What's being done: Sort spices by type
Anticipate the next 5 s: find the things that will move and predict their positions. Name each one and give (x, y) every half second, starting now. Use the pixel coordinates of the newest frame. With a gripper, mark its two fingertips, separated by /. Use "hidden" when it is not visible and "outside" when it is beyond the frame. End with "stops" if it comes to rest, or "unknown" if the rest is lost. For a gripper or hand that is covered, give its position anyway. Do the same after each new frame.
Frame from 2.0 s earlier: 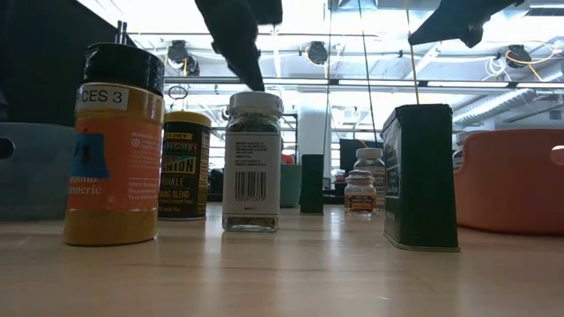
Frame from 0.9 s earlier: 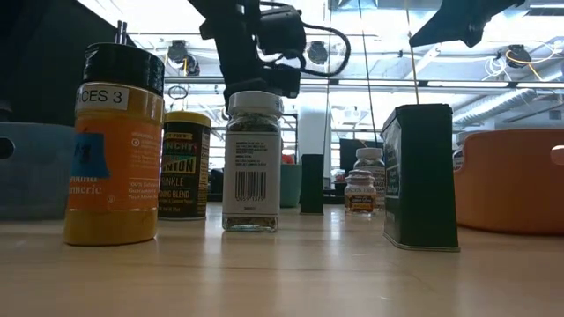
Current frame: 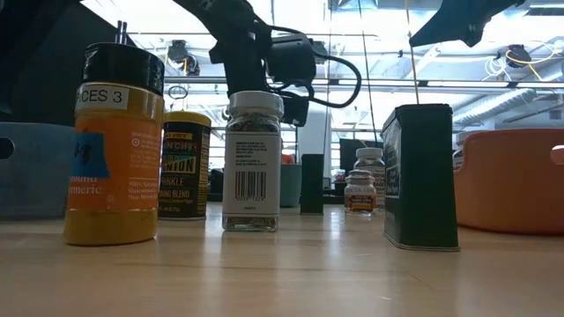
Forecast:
robot's left gripper: (265, 191)/(264, 194) (265, 191)/(264, 193) (246, 126)/(243, 124) (136, 73)/(127, 64) (114, 126)/(110, 123) (124, 166)/(121, 166) (122, 183)/(119, 184) (124, 176)/(120, 177) (163, 136)/(164, 137) (193, 119)/(198, 119) (215, 93)/(219, 92)
robot's right gripper: (410, 44)/(410, 44) (410, 44)/(410, 44) (410, 44)/(410, 44) (410, 44)/(410, 44) (407, 44)/(407, 44) (407, 44)/(407, 44) (407, 44)/(407, 44) (407, 44)/(407, 44) (404, 45)/(404, 45) (392, 47)/(392, 47) (385, 41)/(385, 41)

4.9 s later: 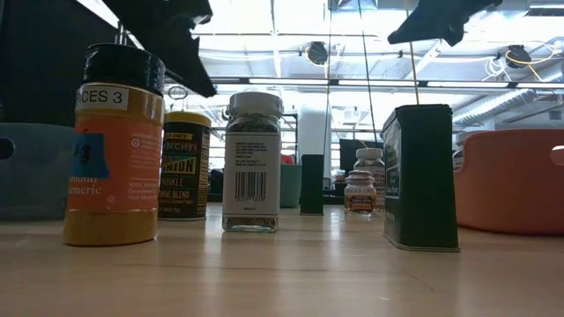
dark green spice tin: (420, 177) (420, 177) (420, 177) (420, 177) (420, 177) (420, 177) (420, 177) (420, 177) (420, 177) (419, 175) (414, 166)
robot's left gripper: (212, 99)/(217, 98) (214, 77)/(215, 76) (199, 80)/(199, 83) stops
robot's right gripper: (388, 41)/(388, 41) (350, 39)/(350, 39) (363, 57)/(363, 57) (389, 72)/(389, 72) (368, 91)/(368, 91) (369, 80)/(366, 82) (417, 43)/(380, 56) (433, 75)/(383, 80) (445, 111)/(389, 109) (438, 138)/(382, 134) (417, 162)/(385, 160)

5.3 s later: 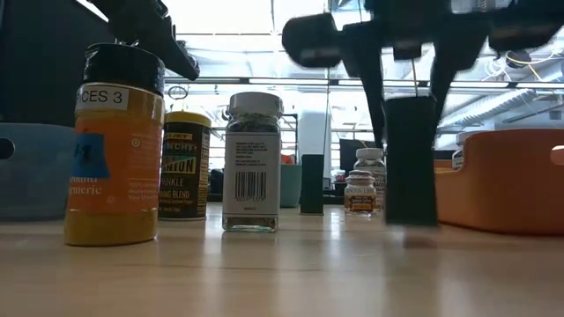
dark green spice tin: (411, 161) (397, 130) (396, 112) (422, 139) (433, 162) hidden hidden hidden hidden hidden hidden
robot's right gripper: (417, 140)/(387, 139) (357, 57)/(353, 61) (400, 111)/(407, 111) (423, 127)/(432, 127) (430, 156)/(440, 155) (428, 169)/(437, 169) (421, 168)/(435, 169) (422, 168)/(434, 169) (424, 168)/(434, 169) (412, 137)/(421, 137) (367, 53)/(371, 58)

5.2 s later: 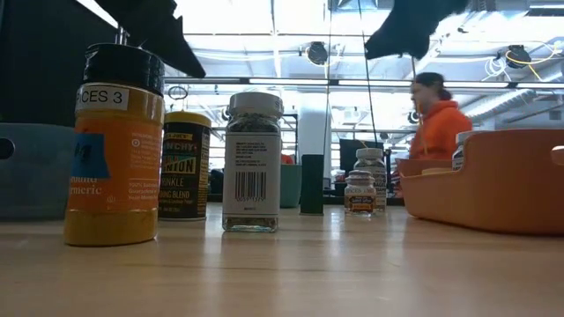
glass spice jar with white lid and barcode label: (252, 162) (252, 162) (252, 162) (252, 162) (252, 162) (252, 162) (252, 162) (258, 154) (267, 140) (277, 126) (333, 11)
robot's left gripper: (201, 80)/(207, 81) (216, 64)/(216, 40) (216, 46)/(216, 16) (233, 48)/(227, 15) (249, 79)/(247, 57) (261, 93)/(261, 68) (266, 122)/(264, 99) (279, 154)/(276, 130) (275, 155)/(273, 139) (297, 106)/(295, 93) (335, 7)/outside
robot's right gripper: (366, 49)/(366, 57) outside (376, 1)/(372, 6) (376, 2)/(372, 8) (396, 26)/(395, 32) (397, 28)/(396, 34) (397, 28)/(396, 34) (397, 28)/(396, 34) (397, 28)/(396, 34) (397, 28)/(396, 33) (393, 25)/(392, 31)

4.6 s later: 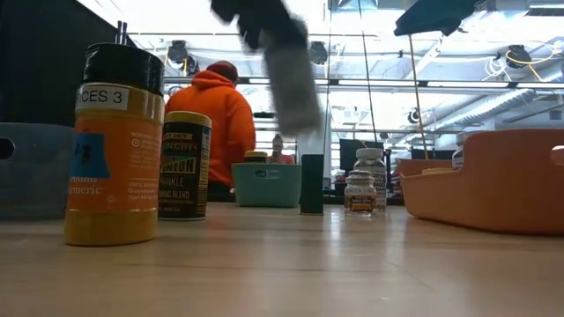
glass spice jar with white lid and barcode label: (292, 77) (335, 14) (344, 21) (353, 15) (363, 9) (379, 21) (390, 34) hidden hidden (407, 0) (407, 0)
robot's left gripper: (311, 65)/(308, 51) (337, 19)/(342, 10) (346, 27)/(355, 15) (349, 20)/(358, 6) outside outside (360, 4)/outside (366, 26)/(380, 4) outside outside outside
robot's right gripper: (396, 27)/(395, 33) (398, 31)/(398, 37) (414, 43)/(414, 48) (385, 27)/(381, 37) (380, 21)/(373, 35) (385, 28)/(379, 35) (425, 75)/(423, 81) (426, 35)/(421, 43) outside outside outside

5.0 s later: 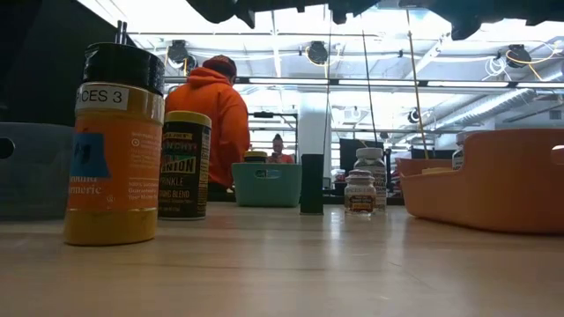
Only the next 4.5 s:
glass spice jar with white lid and barcode label: (407, 0) (409, 1) (396, 12) (380, 24) (368, 33) (370, 27) (382, 19) (417, 48) (452, 78) (472, 95)
robot's left gripper: outside outside outside (398, 10)/(410, 0) (365, 44)/(375, 42) (368, 36)/(379, 34) (377, 15)/(388, 11) (377, 12)/(394, 4) outside outside
robot's right gripper: outside outside outside/(407, 3) outside/(405, 15) outside outside outside outside (444, 11)/(434, 27) (493, 77)/(475, 94)

